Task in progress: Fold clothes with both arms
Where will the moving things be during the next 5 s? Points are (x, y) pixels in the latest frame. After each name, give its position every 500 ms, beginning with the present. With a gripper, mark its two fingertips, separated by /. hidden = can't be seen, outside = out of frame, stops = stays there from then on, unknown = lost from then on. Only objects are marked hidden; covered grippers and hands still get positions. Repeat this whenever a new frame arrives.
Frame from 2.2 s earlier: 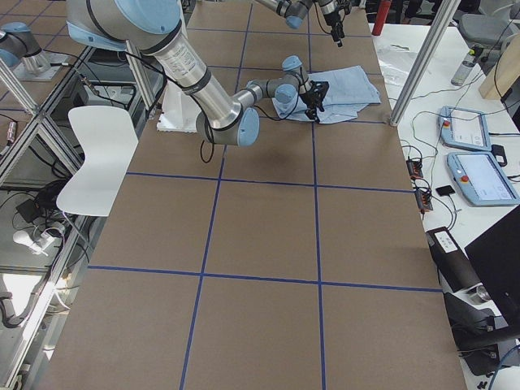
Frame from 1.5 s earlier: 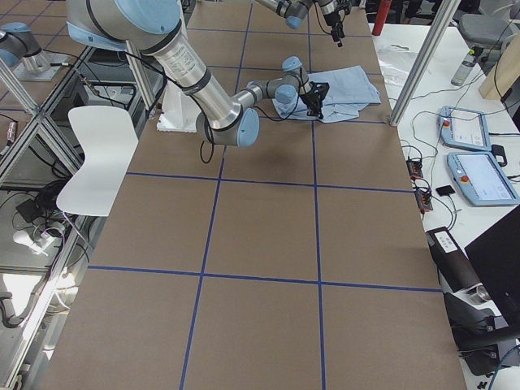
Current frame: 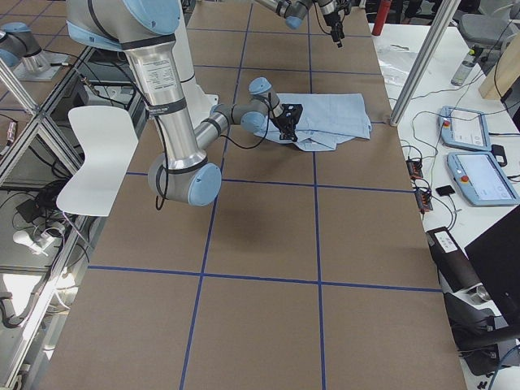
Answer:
robot's right gripper: (296, 140)/(296, 141) (298, 114)/(295, 124) (299, 95)/(299, 108) (297, 94)/(303, 106) (290, 102)/(297, 111) (282, 111)/(289, 117) (276, 117)/(281, 121) (280, 121)/(280, 121) (279, 130)/(279, 130) (274, 142)/(274, 143) (279, 128)/(284, 135)

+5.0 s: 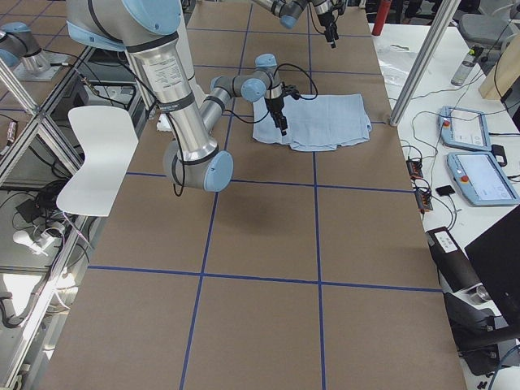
robot's left gripper: (336, 42)/(333, 49) (303, 59)/(301, 65) (269, 84)/(268, 89) (258, 93)/(258, 98) (257, 95)/(258, 99) stops
robot's right gripper: (279, 126)/(284, 134) (279, 111)/(281, 125) (276, 112)/(276, 127) (275, 112)/(276, 128) (275, 113)/(276, 128) (275, 113)/(275, 128) (274, 113)/(275, 128) (266, 113)/(264, 128) (259, 121)/(250, 132) stops

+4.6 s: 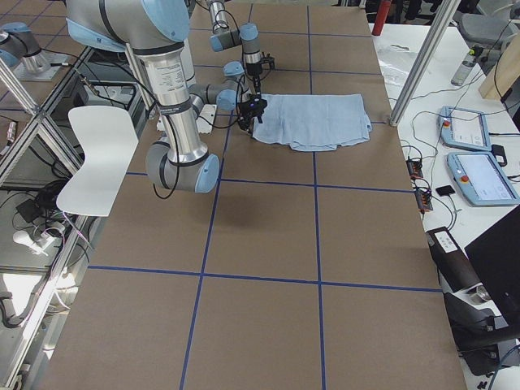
light blue shirt: (312, 121) (312, 121) (312, 121) (312, 121) (313, 121) (310, 120) (294, 118) (273, 117) (277, 119) (282, 119) (286, 120)
robot's left gripper: (259, 98)/(259, 99) (259, 98)/(259, 98) (259, 98)/(259, 99) (259, 98)/(259, 98) (259, 98)/(259, 98) (258, 96)/(258, 96) (247, 79)/(247, 79) (235, 64)/(235, 64) (248, 69)/(248, 69) (275, 69)/(275, 69) (299, 81)/(299, 81)
robot's right gripper: (260, 124)/(251, 133) (261, 124)/(252, 132) (261, 125)/(253, 134) (261, 126)/(253, 134) (259, 128)/(259, 128) (260, 123)/(259, 124) (242, 106)/(242, 106) (231, 93)/(231, 94) (249, 91)/(249, 91) (271, 96)/(271, 97) (288, 104)/(287, 104)

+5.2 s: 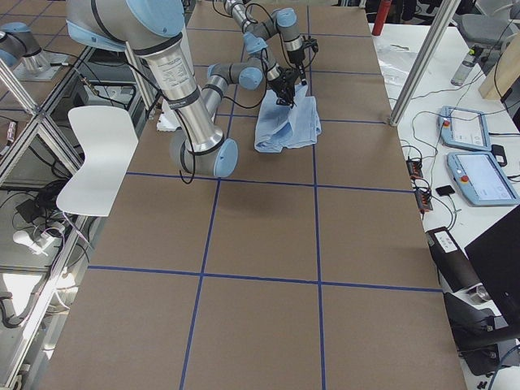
robot's left gripper: (304, 85)/(304, 85) (312, 93)/(312, 93) (314, 97)/(315, 97) (318, 86)/(318, 92) (316, 75)/(314, 83) (318, 72)/(315, 81) (318, 71)/(315, 79) (316, 68)/(312, 76) (302, 45)/(296, 53) (300, 12)/(291, 21) outside/(285, 7)
robot's right gripper: (293, 108)/(293, 108) (308, 116)/(308, 117) (315, 119)/(315, 120) (322, 112)/(319, 120) (310, 105)/(304, 119) (311, 107)/(306, 118) (328, 118)/(324, 128) (342, 119)/(342, 129) (344, 132)/(349, 144) (326, 191)/(340, 210) (283, 242)/(294, 266)

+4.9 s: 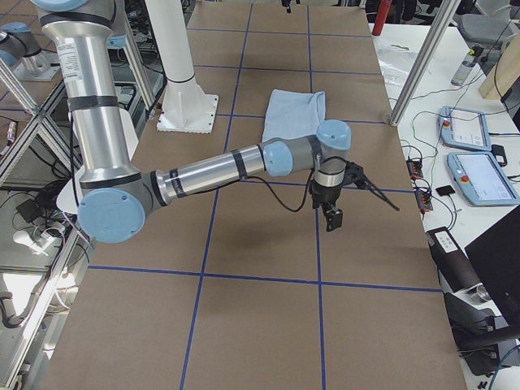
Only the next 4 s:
robot's left gripper: (292, 0)/(285, 9) outside outside outside stops
robot's right gripper: (292, 234)/(304, 258) (264, 262)/(271, 290) (262, 250)/(264, 279) (259, 251)/(260, 280) (249, 258)/(249, 288) stops

